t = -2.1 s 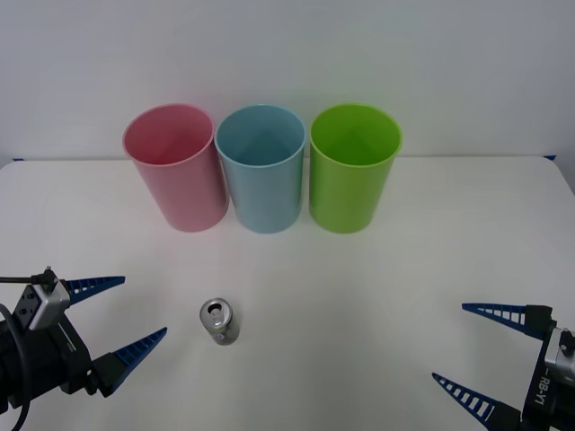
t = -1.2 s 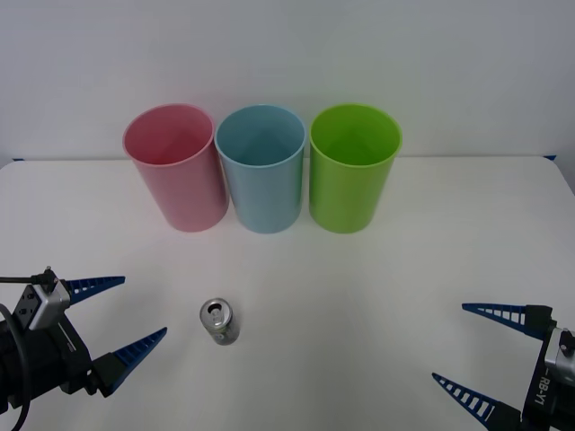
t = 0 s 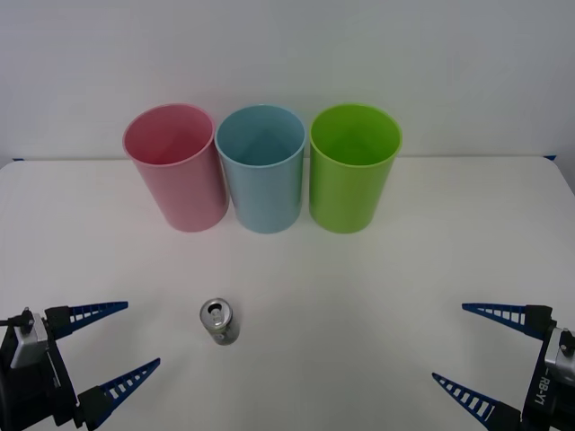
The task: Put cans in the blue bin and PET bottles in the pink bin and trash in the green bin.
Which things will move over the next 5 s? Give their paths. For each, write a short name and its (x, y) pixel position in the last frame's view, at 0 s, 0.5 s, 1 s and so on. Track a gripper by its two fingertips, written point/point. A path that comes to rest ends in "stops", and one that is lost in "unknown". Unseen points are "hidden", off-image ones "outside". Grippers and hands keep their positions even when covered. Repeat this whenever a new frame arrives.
robot's left gripper: (156, 361)/(127, 308) (133, 371)/(106, 317) (154, 386)/(129, 332) (180, 383)/(156, 332) (202, 370)/(179, 321) (231, 350)/(205, 304) (241, 342)/(215, 298) (247, 339)/(220, 295) (248, 330)/(227, 295) (242, 317)/(239, 313) (246, 315)/(243, 310)

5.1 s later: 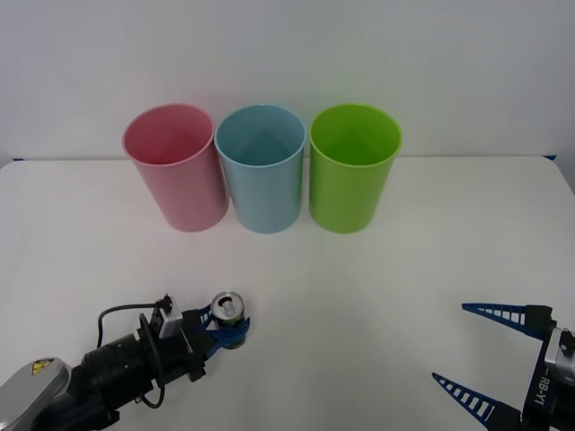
black and silver drink can: (229, 320) (228, 293) (222, 264) (209, 224) (201, 175) (207, 126) (219, 100) (231, 90) (240, 99) (248, 105) hidden
robot's left gripper: (247, 313)/(245, 309) (253, 289)/(250, 285) (242, 256)/(239, 252) (222, 218)/(218, 214) (223, 159)/(219, 155) (227, 111)/(223, 108) (238, 84)/(234, 82) (250, 81)/(245, 79) (258, 89)/(254, 87) (269, 94)/(254, 86) (286, 101)/(243, 78)

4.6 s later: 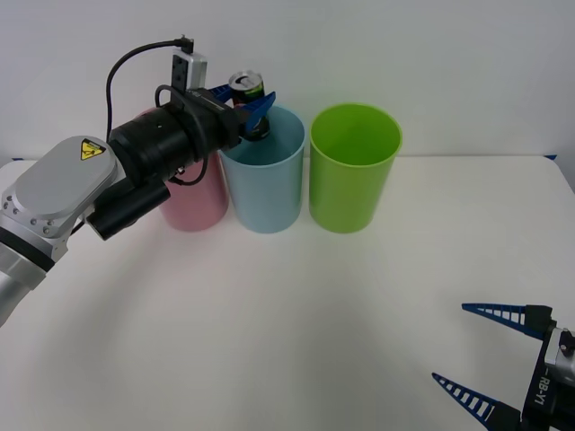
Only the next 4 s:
robot's left gripper: (273, 95)/(251, 84) (287, 100)/(243, 78) (287, 79)/(242, 60) (265, 48)/(223, 30) (200, 39)/(163, 18) (154, 109)/(120, 76) (134, 191)/(101, 151) (121, 256)/(85, 214) (124, 308)/(87, 265)

